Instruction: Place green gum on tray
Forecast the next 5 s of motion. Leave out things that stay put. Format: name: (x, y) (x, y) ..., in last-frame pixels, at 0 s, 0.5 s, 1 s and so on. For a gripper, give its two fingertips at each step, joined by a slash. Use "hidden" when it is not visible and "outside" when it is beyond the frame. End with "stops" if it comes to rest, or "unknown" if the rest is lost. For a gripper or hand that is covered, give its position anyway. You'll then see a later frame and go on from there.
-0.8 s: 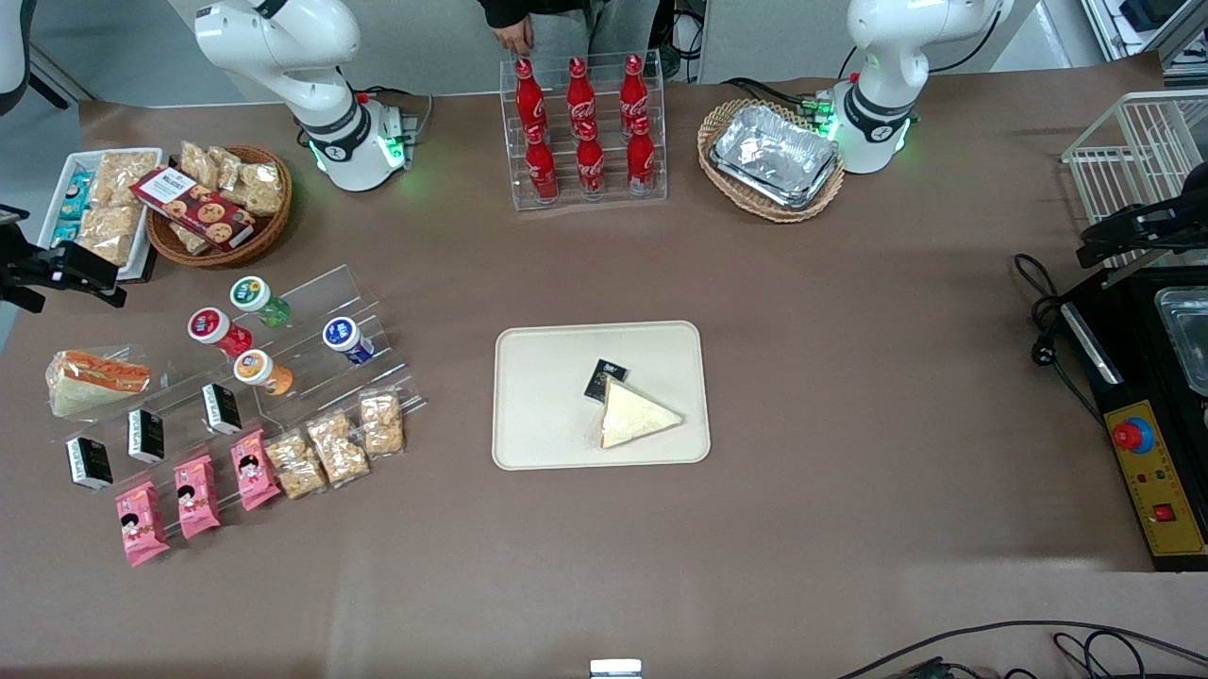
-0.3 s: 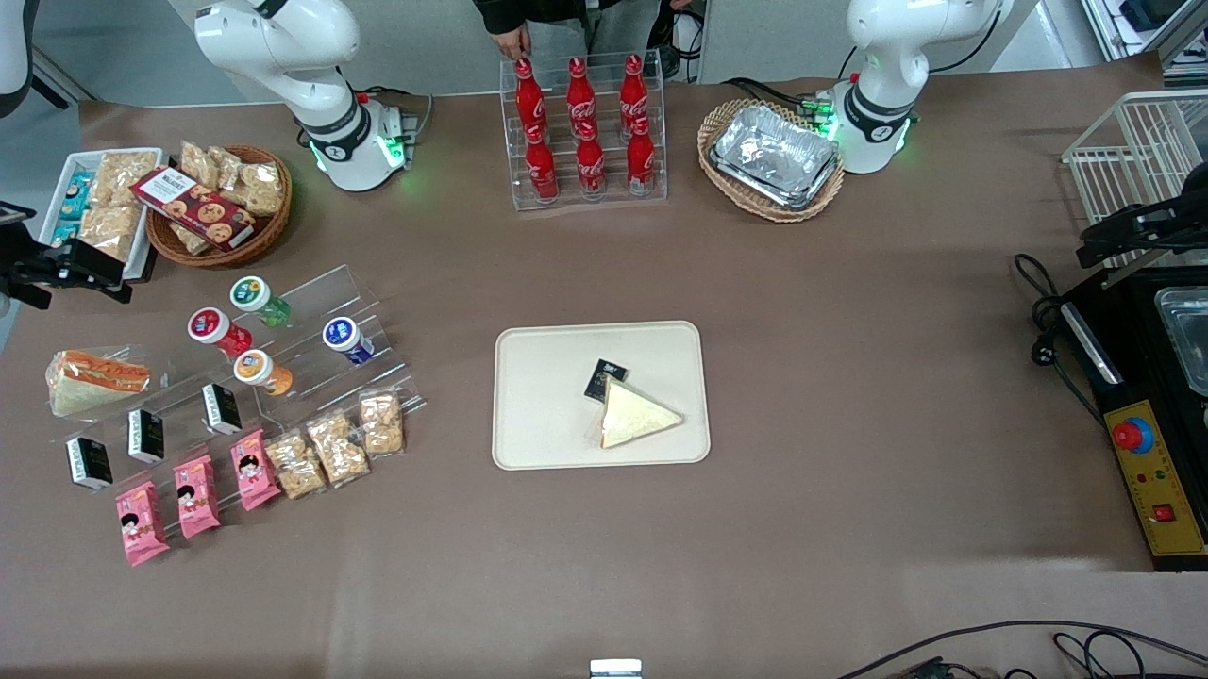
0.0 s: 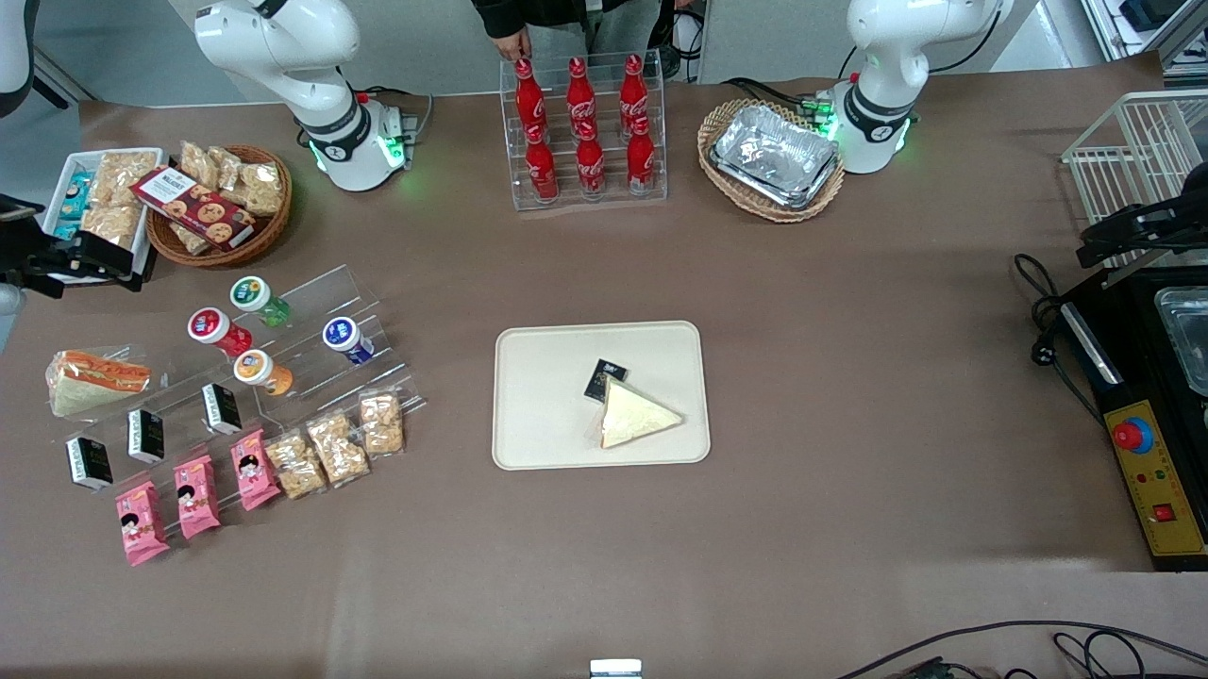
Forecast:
gripper: (69, 291)/(139, 285) (125, 239)/(189, 230) (145, 228)/(207, 218) (190, 264)/(246, 255) (212, 282)/(265, 280) (228, 283)/(279, 284) (235, 285)/(284, 289) (237, 290)/(285, 297) (239, 291)/(285, 299) (249, 293)/(280, 300) (249, 294)/(278, 300)

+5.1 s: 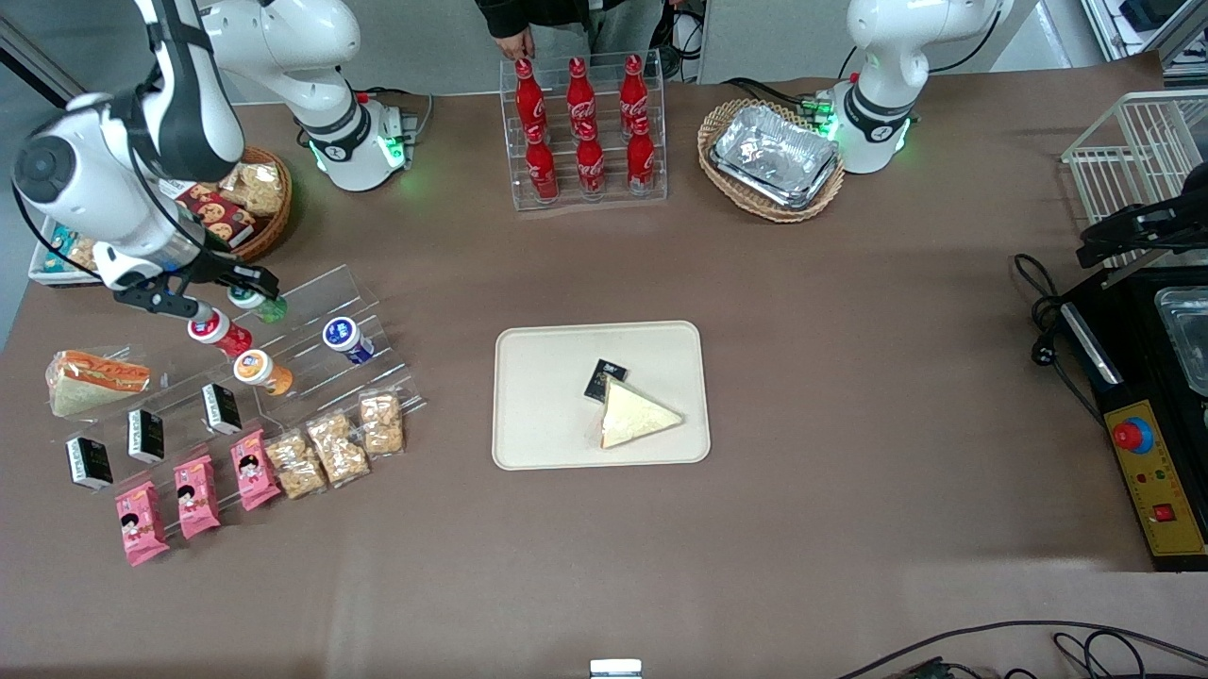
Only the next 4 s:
green gum bottle: (257, 298) (326, 294) (395, 290) (450, 305) (492, 335) (530, 362) stops
gripper: (246, 290)/(276, 297) (214, 247)/(248, 251) (328, 243)/(366, 249) (480, 308)/(514, 313) (510, 354)/(540, 358) (517, 351)/(546, 355) (513, 352)/(552, 355) (497, 362)/(547, 366) (357, 359)/(417, 365)

